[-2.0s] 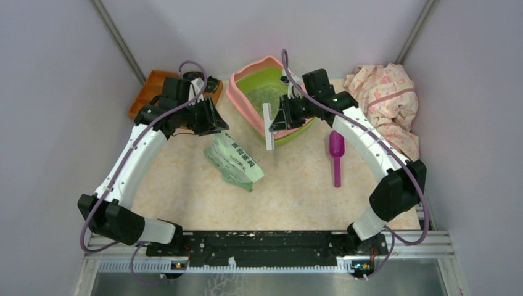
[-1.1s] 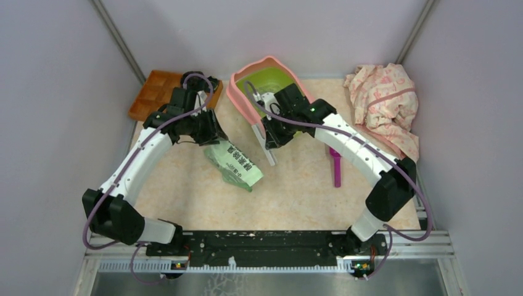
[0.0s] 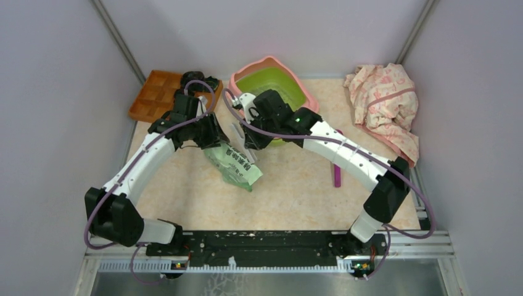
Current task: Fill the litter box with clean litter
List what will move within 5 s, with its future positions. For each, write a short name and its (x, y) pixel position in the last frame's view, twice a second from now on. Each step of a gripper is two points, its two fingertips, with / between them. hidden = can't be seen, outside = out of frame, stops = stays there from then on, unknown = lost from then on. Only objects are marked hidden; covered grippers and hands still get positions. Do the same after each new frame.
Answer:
white bag clip: (244, 143) (244, 146) (239, 148) (235, 152) (234, 154) (234, 157) (239, 157) (242, 159) stops
robot's left gripper: (220, 144)/(228, 140) (220, 143)/(228, 140) (219, 143)/(227, 140) (212, 138)/(219, 135) (206, 136)/(207, 135) (206, 137)/(207, 137) (211, 138)/(211, 138) (212, 140)/(213, 139) (213, 140)/(213, 140) (213, 140)/(214, 140) (205, 134)/(211, 130)
robot's right gripper: (247, 145)/(249, 143) (247, 148)/(249, 146) (246, 155)/(248, 153) (244, 155)/(245, 153) (241, 159)/(242, 158) (241, 161)/(242, 159) (247, 162)/(248, 160) (246, 165)/(247, 164) (245, 167)/(247, 166) (242, 169)/(251, 163) (226, 150)/(238, 142)

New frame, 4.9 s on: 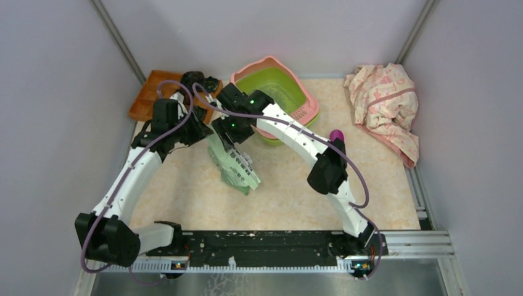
white bag clip: (244, 161) (247, 159) (249, 167) (251, 170) stops
pink and green litter box: (272, 100) (272, 100) (272, 100) (272, 100) (272, 100) (273, 101) (274, 102) (275, 104) (280, 112) stops
robot's right gripper: (227, 150)/(239, 143) (228, 144)/(234, 140) (235, 144)/(235, 144) (230, 145)/(239, 144) (278, 97)/(286, 96) (271, 108)/(278, 106) (283, 119)/(290, 117) (287, 120)/(294, 119) (292, 132)/(299, 130) (288, 124)/(297, 122) (306, 138)/(315, 136)

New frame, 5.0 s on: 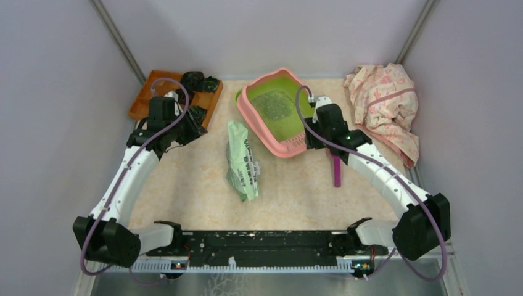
pink and green litter box: (282, 113) (282, 113) (282, 113) (282, 113) (281, 111) (280, 109) (279, 107) (278, 106) stops
robot's left gripper: (199, 135)/(206, 131) (200, 134)/(207, 130) (200, 134)/(207, 129) (199, 134)/(207, 129) (199, 134)/(207, 129) (199, 134)/(207, 129) (199, 133)/(207, 128) (199, 132)/(207, 128) (199, 132)/(207, 128) (192, 132)/(210, 122) (177, 131)/(197, 122)
robot's right gripper: (306, 140)/(316, 138) (309, 154)/(318, 153) (309, 159)/(318, 157) (306, 157)/(314, 155) (304, 152)/(311, 151) (302, 150)/(310, 149) (300, 149)/(308, 148) (296, 147)/(305, 145) (288, 146)/(297, 144) (301, 136)/(322, 132) (315, 136)/(339, 136)

